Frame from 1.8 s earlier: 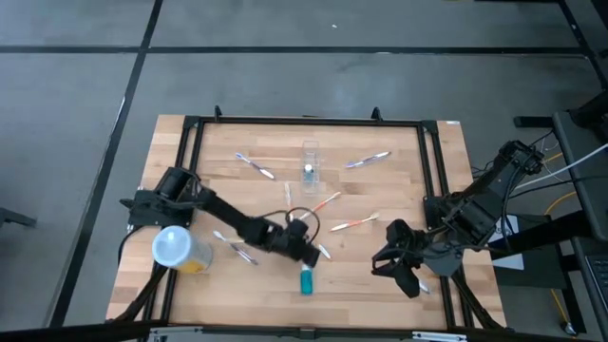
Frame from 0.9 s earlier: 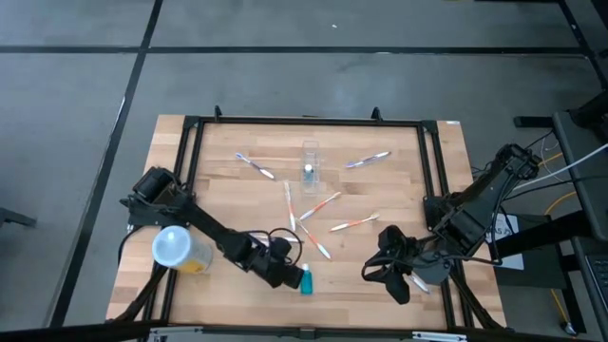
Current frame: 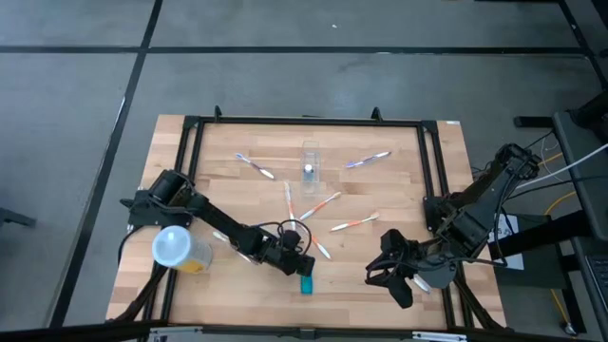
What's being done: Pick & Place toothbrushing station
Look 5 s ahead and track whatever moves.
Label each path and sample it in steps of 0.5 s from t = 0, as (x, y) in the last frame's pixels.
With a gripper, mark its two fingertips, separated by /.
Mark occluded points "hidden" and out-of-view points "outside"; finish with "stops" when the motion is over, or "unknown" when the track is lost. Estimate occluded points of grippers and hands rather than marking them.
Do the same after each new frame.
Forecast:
teal toothpaste tube with white cap: (306, 279) (306, 279) (306, 279) (306, 279) (305, 279) (350, 267) (361, 262) stops
robot's left gripper: (302, 264)/(311, 267) (302, 267)/(311, 269) (304, 260)/(313, 263) (303, 262)/(312, 265) (303, 264)/(308, 265) (318, 268)/(319, 268) (325, 264)/(327, 266) (310, 260)/(310, 267) (255, 222)/(254, 231) (226, 189)/(227, 198) (222, 185)/(223, 194)
robot's right gripper: (366, 282)/(367, 270) (367, 283)/(368, 270) (367, 283)/(368, 271) (369, 285)/(369, 273) (369, 285)/(369, 272) (369, 285)/(369, 272) (376, 261)/(381, 251) (361, 269)/(367, 269) (352, 259)/(364, 260) (347, 256)/(359, 258) (359, 254)/(366, 254)

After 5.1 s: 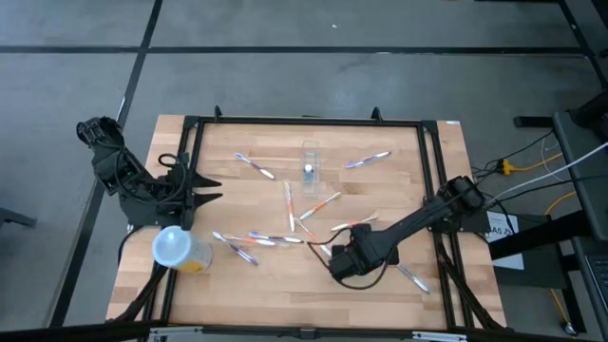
teal toothpaste tube with white cap: (362, 262) (362, 262) (362, 262) (362, 262) (362, 262) (362, 262) (360, 263) (320, 276) (279, 276) (271, 268) (268, 265)
robot's left gripper: (222, 185)/(223, 194) (222, 186)/(224, 195) (236, 194)/(238, 202) (251, 213)/(254, 220) (253, 214)/(255, 222) (253, 214)/(255, 222) (253, 214)/(255, 222) (243, 219)/(246, 227) (232, 238)/(232, 248) (249, 230)/(247, 248) (256, 244)/(247, 264)
robot's right gripper: (360, 257)/(366, 257) (365, 278)/(363, 271) (377, 247)/(373, 241) (374, 258)/(366, 246) (376, 260)/(369, 250) (374, 262)/(369, 253) (371, 265)/(367, 258) (325, 287)/(323, 280) (288, 287)/(286, 281) (279, 281)/(276, 278) (276, 281)/(274, 278)

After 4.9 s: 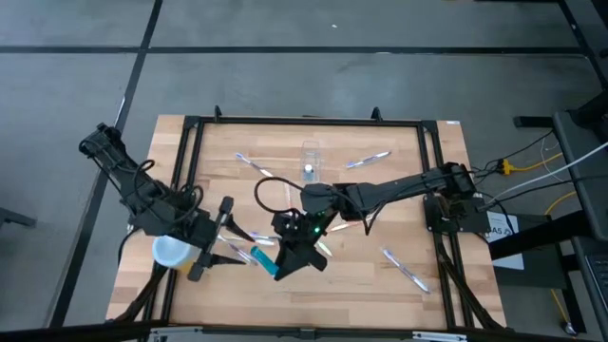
teal toothpaste tube with white cap: (268, 264) (268, 267) (266, 264) (265, 266) (259, 263) (244, 257) (237, 221) (238, 188) (244, 180) (251, 184) (257, 187)
robot's left gripper: (255, 243)/(247, 263) (259, 249)/(249, 269) (263, 249)/(252, 268) (262, 254)/(255, 266) (258, 260)/(254, 266) (242, 252)/(238, 258) (229, 203)/(227, 209) (230, 179)/(228, 185) (237, 169)/(234, 174) (242, 175)/(240, 179) (247, 179)/(245, 183)
robot's right gripper: (276, 281)/(274, 277) (275, 281)/(273, 277) (274, 279)/(272, 276) (273, 279)/(270, 275) (269, 282)/(266, 277) (259, 274)/(254, 263) (258, 237)/(260, 221) (269, 192)/(280, 173) (268, 198)/(277, 179) stops

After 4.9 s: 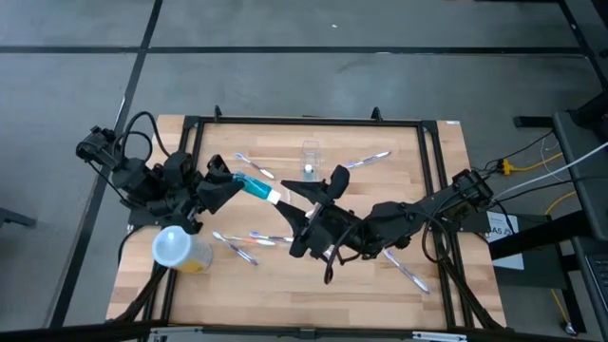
robot's right gripper: (272, 199)/(281, 181) (270, 202)/(279, 184) (270, 198)/(276, 186) (269, 196)/(274, 186) (270, 197)/(276, 183) (268, 201)/(274, 188) (275, 214)/(282, 199) (278, 216)/(285, 200) (283, 219)/(290, 204) (292, 221)/(300, 205) (292, 221)/(301, 206)

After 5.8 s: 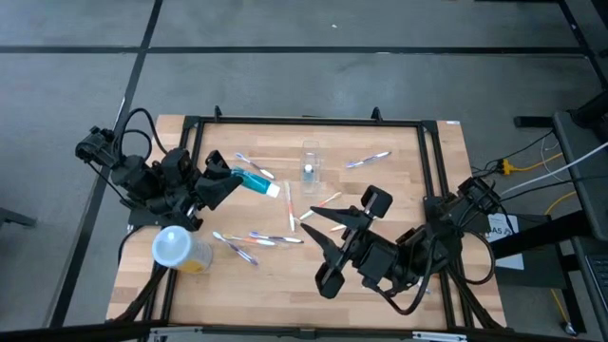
robot's left gripper: (245, 174)/(243, 179) (245, 174)/(242, 179) (244, 174)/(242, 178) (244, 174)/(242, 178) (243, 174)/(241, 179) (243, 174)/(240, 178) (241, 172)/(239, 177) (241, 172)/(238, 176) (240, 171)/(238, 176) (240, 169)/(238, 174) (235, 155)/(231, 164)
robot's right gripper: (302, 223)/(311, 207) (302, 223)/(311, 207) (302, 223)/(311, 207) (299, 212)/(309, 197) (289, 200)/(302, 180) (278, 202)/(291, 179) (271, 199)/(283, 175) (266, 196)/(276, 172) (263, 192)/(272, 171) (264, 186)/(268, 177) (264, 191)/(267, 181)

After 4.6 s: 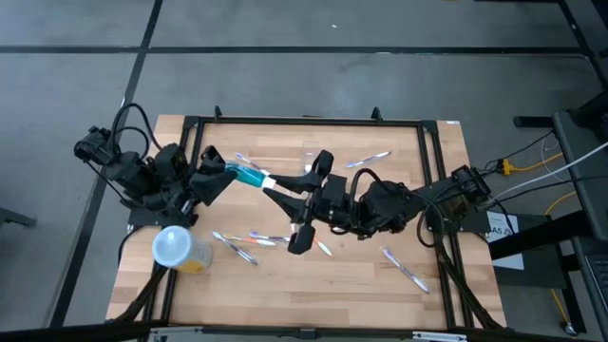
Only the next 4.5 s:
teal toothpaste tube with white cap: (250, 176) (248, 178) (278, 155) (308, 160) (321, 160) (319, 158) (317, 156) (315, 154) (313, 155) (310, 157)
robot's left gripper: (241, 167)/(238, 173) (226, 147)/(222, 158) (240, 173)/(237, 191) (254, 199)/(257, 216) (255, 201)/(258, 217) (256, 211)/(259, 228) (260, 214)/(264, 229) (261, 208)/(266, 223) (262, 204)/(268, 219) (264, 198)/(270, 213)
robot's right gripper: (264, 187)/(268, 178) (263, 193)/(266, 183) (291, 165)/(296, 157) (317, 164)/(321, 158) (323, 162)/(326, 156) (327, 161)/(328, 155) (324, 156)/(323, 151) (320, 155)/(320, 150) (318, 157)/(318, 152) (308, 151)/(308, 146)

